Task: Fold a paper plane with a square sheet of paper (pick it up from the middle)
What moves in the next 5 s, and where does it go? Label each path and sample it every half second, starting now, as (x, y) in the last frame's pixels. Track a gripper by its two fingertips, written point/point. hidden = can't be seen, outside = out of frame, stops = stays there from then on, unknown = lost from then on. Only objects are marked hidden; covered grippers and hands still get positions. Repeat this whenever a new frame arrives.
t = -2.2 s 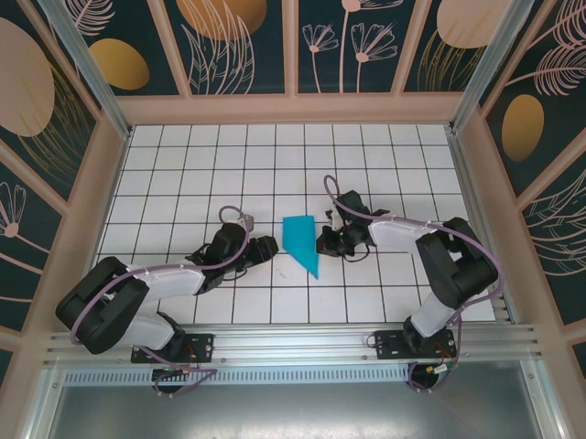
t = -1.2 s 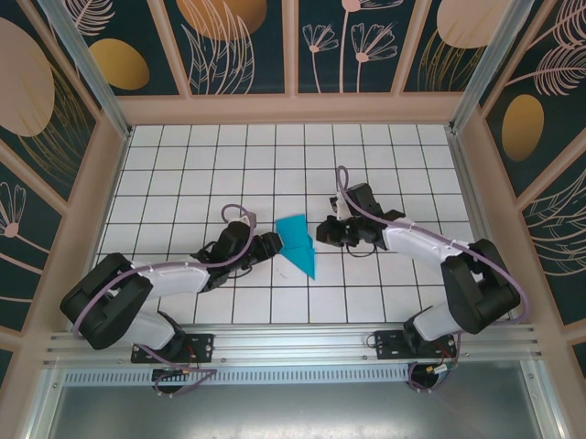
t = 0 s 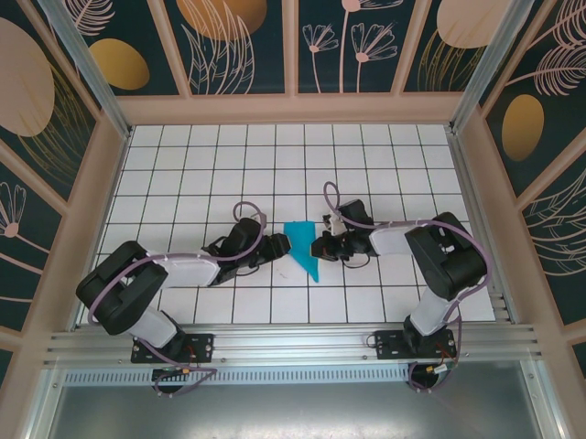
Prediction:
blue folded paper: (302, 246) (302, 246) (302, 246) (303, 244) (305, 243) (306, 241) (306, 241) (306, 241) (305, 240) (309, 238) (313, 237)
robot's left gripper: (277, 248)/(288, 244) (282, 253)/(294, 247) (289, 251)/(295, 248) (295, 244)/(296, 243) (294, 244)/(295, 244) (297, 244)/(297, 244) (298, 245)/(298, 245) (297, 243)/(297, 242) (295, 242)/(296, 242) (284, 235)/(297, 228) (285, 232)/(296, 227)
robot's right gripper: (311, 254)/(312, 254) (311, 254)/(312, 254) (311, 253)/(312, 254) (316, 246)/(321, 247) (339, 225)/(351, 227) (306, 265)/(321, 255) (306, 267)/(318, 254) (304, 261)/(313, 251) (308, 256)/(309, 254) (312, 253)/(313, 252) (318, 252)/(319, 251)

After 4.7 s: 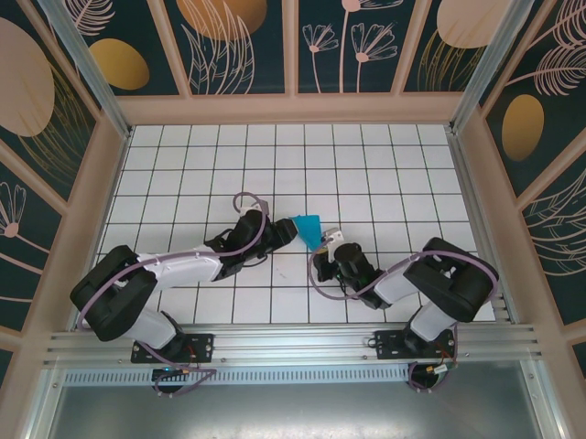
robot's left gripper: (281, 234)/(294, 228) (288, 234)/(298, 229) (303, 235)/(314, 230) (303, 229)/(315, 223) (286, 223)/(299, 216) (289, 230)/(302, 220) (295, 235)/(303, 228) (297, 233)/(298, 232) (296, 233)/(298, 232) (285, 218)/(297, 210) (291, 222)/(299, 217)

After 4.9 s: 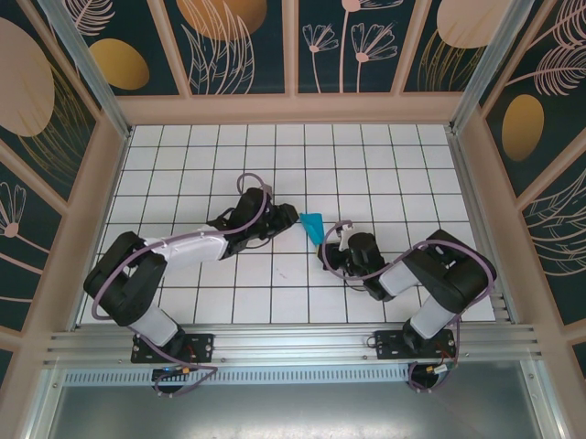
robot's left gripper: (287, 221)/(296, 215) (305, 233)/(313, 229) (310, 229)/(317, 226) (309, 235)/(316, 232) (309, 234)/(316, 231) (310, 233)/(317, 230) (310, 233)/(317, 230) (307, 222)/(318, 217) (300, 222)/(311, 216) (304, 228)/(315, 222) (306, 233)/(316, 228)

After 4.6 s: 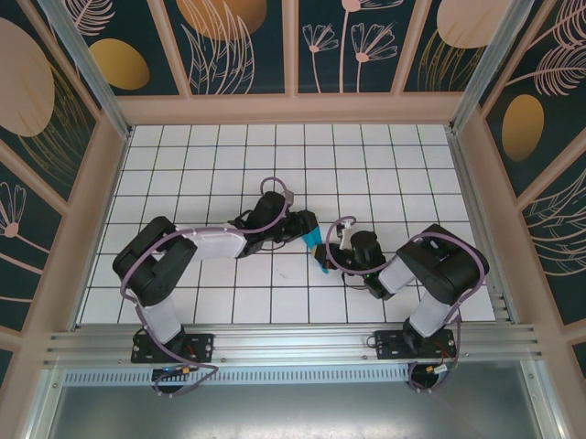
robot's left gripper: (305, 228)/(316, 222) (306, 232)/(317, 227) (310, 228)/(320, 222) (310, 229)/(320, 223) (298, 225)/(311, 218) (295, 231)/(309, 223) (290, 221)/(305, 213) (278, 221)/(294, 213) (274, 228)/(289, 219) (280, 230)/(294, 222) (292, 241)/(307, 233)
robot's right gripper: (314, 248)/(314, 248) (311, 247)/(316, 247) (311, 249)/(322, 246) (320, 243)/(321, 242) (314, 246)/(315, 246) (313, 248)/(315, 247) (314, 242)/(325, 239) (319, 227)/(323, 225) (314, 237)/(315, 237) (322, 239)/(323, 239) (329, 242)/(329, 242)

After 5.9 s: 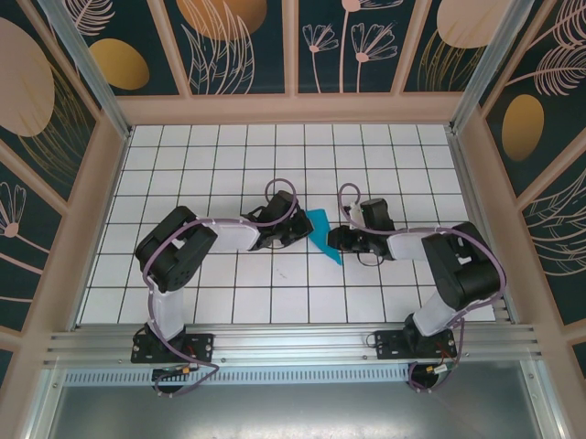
blue folded paper: (320, 233) (312, 227) (307, 223) (302, 223) (292, 227) (287, 230) stops
robot's left gripper: (309, 228)/(310, 228) (304, 224)/(304, 224) (300, 218)/(301, 218) (298, 218)/(299, 218) (287, 226)/(297, 219) (280, 223)/(293, 214) (275, 227)/(286, 219) (281, 229)/(290, 222) (279, 232)/(286, 226) stops
robot's right gripper: (327, 240)/(331, 240) (319, 234)/(331, 227) (304, 246)/(313, 234) (306, 237)/(310, 233) (302, 238)/(303, 238) (296, 240)/(296, 239) (291, 243)/(292, 243) (287, 241)/(288, 241) (286, 242)/(288, 241) (288, 244)/(292, 243) (294, 245)/(295, 245)

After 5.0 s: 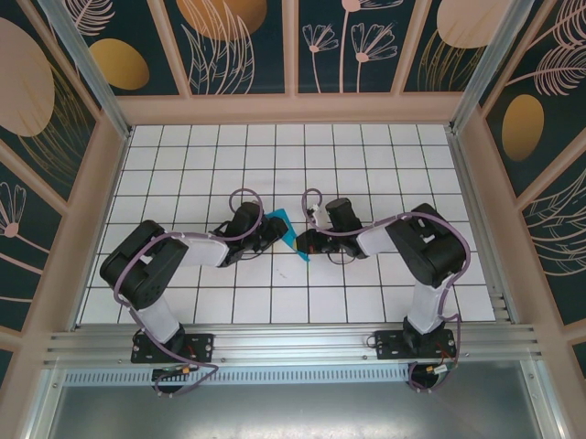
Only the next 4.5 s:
robot's left gripper: (277, 234)/(285, 227) (282, 223)/(291, 216) (287, 228)/(296, 221) (289, 229)/(298, 223) stops
robot's right gripper: (294, 245)/(295, 245) (295, 244)/(295, 244) (295, 244)/(295, 244) (295, 242)/(297, 243) (307, 240)/(308, 240) (295, 242)/(296, 242) (300, 247)/(300, 247) (304, 251)/(304, 252) (306, 254)/(307, 255) (303, 251)/(303, 251)

